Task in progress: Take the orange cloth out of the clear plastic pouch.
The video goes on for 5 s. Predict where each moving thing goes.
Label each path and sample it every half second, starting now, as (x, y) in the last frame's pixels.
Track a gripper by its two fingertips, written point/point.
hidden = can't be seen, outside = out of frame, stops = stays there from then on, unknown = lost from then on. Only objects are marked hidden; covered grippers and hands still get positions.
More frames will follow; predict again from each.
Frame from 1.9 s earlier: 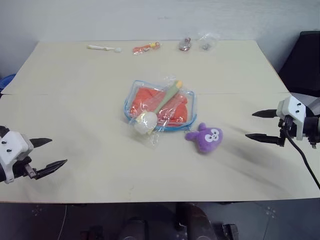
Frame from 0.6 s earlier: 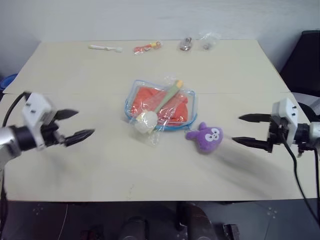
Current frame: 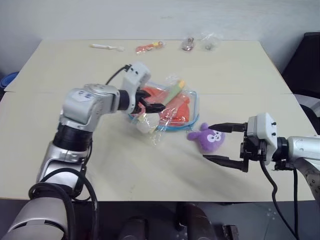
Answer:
green bottle brush in plastic wrap: (158, 109) (162, 109) (151, 105) (157, 110) (151, 112) (155, 113) (153, 103) (66, 112) (43, 128) (42, 133) (43, 133)
left gripper: (151, 95)/(166, 107) (160, 107)/(171, 118) (149, 97)/(147, 99) (80, 89)/(79, 92) (121, 108)/(130, 117) (138, 121)/(149, 133) (129, 117)/(138, 125) (57, 132)/(60, 135) (29, 140)/(31, 142) (96, 109)/(98, 129) (128, 101)/(127, 118)
right gripper: (207, 127)/(202, 155) (209, 125)/(202, 154) (202, 123)/(197, 152) (185, 118)/(185, 148) (187, 120)/(185, 149) (190, 118)/(187, 147) (188, 116)/(185, 146) (178, 114)/(179, 145) (176, 116)/(178, 146) (182, 116)/(180, 145) (189, 118)/(184, 147)

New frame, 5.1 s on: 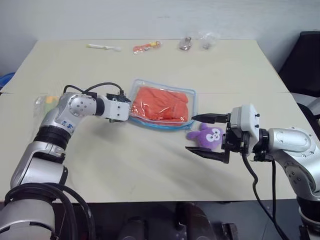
clear pouch with blue trim: (161, 105) (158, 107) (147, 121) (137, 131) (137, 132) (135, 134) (134, 134) (135, 134) (135, 136) stops
orange cloth: (159, 106) (157, 109) (146, 122) (135, 133) (136, 134) (134, 135) (134, 135) (134, 135) stops
purple plush toy: (206, 137) (206, 137) (207, 138) (201, 142) (199, 142) (197, 142) (195, 142) (193, 165) (175, 179) (176, 179) (177, 181)
left gripper: (131, 101)/(130, 116) (127, 115)/(127, 116) (114, 131)/(113, 135) (102, 142)/(100, 146) (106, 141)/(104, 152) (109, 138)/(110, 162) (116, 131)/(120, 157) (124, 132)/(127, 157) (128, 133)/(131, 158) (130, 137)/(134, 161) (129, 149)/(133, 173)
right gripper: (191, 118)/(185, 147) (194, 119)/(188, 148) (205, 121)/(201, 149) (207, 121)/(204, 149) (206, 123)/(202, 150) (204, 129)/(198, 152) (202, 139)/(200, 147) (202, 163)/(201, 169) (182, 175)/(181, 181) (180, 173)/(178, 194) (198, 162)/(198, 186)

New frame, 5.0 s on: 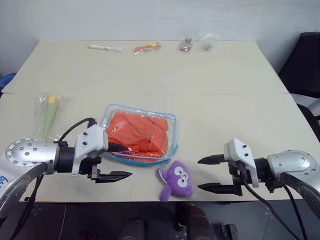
clear pouch with blue trim: (138, 136) (136, 136) (137, 136) (137, 135) (136, 135) (136, 134) (136, 133) (137, 132) (138, 132) (142, 133) (146, 133)
orange cloth: (137, 136) (135, 136) (135, 136) (135, 135) (135, 135) (135, 135) (135, 133) (136, 133) (137, 133) (141, 133) (145, 134)
purple plush toy: (177, 181) (176, 181) (177, 181) (176, 181) (176, 181) (175, 181) (177, 180) (171, 180) (152, 177) (131, 172) (110, 166)
left gripper: (129, 149)/(133, 173) (132, 152)/(136, 178) (135, 157)/(140, 182) (147, 161)/(148, 187) (161, 166)/(160, 193) (176, 172)/(171, 199) (177, 171)/(174, 191) (167, 178)/(166, 182) (149, 173)/(148, 177) (124, 166)/(126, 175) (100, 159)/(104, 172)
right gripper: (198, 162)/(198, 186) (184, 151)/(185, 170) (168, 146)/(171, 158) (167, 150)/(170, 158) (166, 151)/(169, 156) (166, 152)/(167, 155) (167, 151)/(168, 153) (166, 152)/(168, 154) (168, 151)/(171, 154) (173, 147)/(177, 155) (178, 143)/(182, 156)

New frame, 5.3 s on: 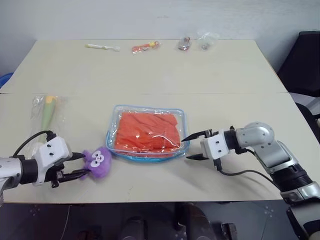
clear pouch with blue trim: (148, 134) (148, 134) (147, 134) (147, 134) (149, 131) (150, 129) (150, 129) (155, 125) (159, 125) (162, 124) (163, 124)
orange cloth: (147, 134) (147, 134) (146, 134) (147, 134) (148, 131) (149, 130) (149, 130) (154, 127) (158, 126) (160, 125) (161, 125)
purple plush toy: (98, 163) (98, 167) (97, 169) (97, 168) (98, 167) (98, 166) (99, 163) (107, 155) (111, 153) (114, 152) (115, 151)
left gripper: (86, 155)/(91, 170) (106, 141)/(109, 165) (127, 134)/(126, 160) (127, 137)/(126, 163) (127, 128)/(126, 154) (127, 121)/(129, 148) (129, 130)/(129, 140) (138, 125)/(137, 128) (143, 124)/(142, 127) (147, 122)/(146, 125) (148, 121)/(148, 124)
right gripper: (181, 141)/(186, 157) (186, 136)/(186, 163) (186, 136)/(184, 165) (186, 137)/(184, 166) (186, 138)/(184, 167) (187, 138)/(185, 167) (188, 139)/(186, 166) (186, 146)/(185, 157) (176, 140)/(175, 151) (170, 134)/(169, 146) (168, 131)/(168, 145)

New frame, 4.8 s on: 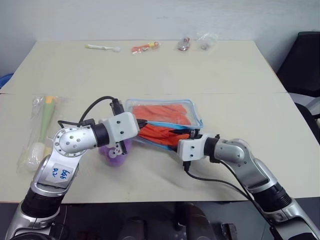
clear pouch with blue trim: (162, 124) (163, 124) (163, 123) (163, 123) (165, 122) (175, 123) (189, 116) (181, 114) (174, 119) (171, 119) (169, 120)
orange cloth: (161, 125) (162, 125) (161, 124) (161, 123) (162, 125) (167, 136) (169, 150) (166, 148) (197, 127) (232, 128) (261, 129)
purple plush toy: (115, 151) (116, 151) (116, 151) (117, 150) (119, 150) (123, 148) (130, 137) (131, 128) (126, 128) (122, 129) (120, 130)
left gripper: (147, 121)/(147, 124) (150, 121)/(149, 124) (150, 121)/(149, 123) (150, 121)/(150, 123) (151, 120)/(150, 122) (155, 116)/(155, 118) (160, 108)/(160, 110) (159, 100)/(159, 102) (140, 115)/(144, 132) (137, 121)/(142, 143) (133, 128)/(137, 153)
right gripper: (169, 131)/(169, 145) (166, 130)/(167, 145) (163, 128)/(163, 142) (160, 126)/(160, 137) (161, 128)/(162, 134) (176, 142)/(173, 149) (184, 152)/(173, 165) (182, 152)/(180, 162) (213, 120)/(206, 124) (239, 127)/(237, 132) (262, 133)/(263, 143)

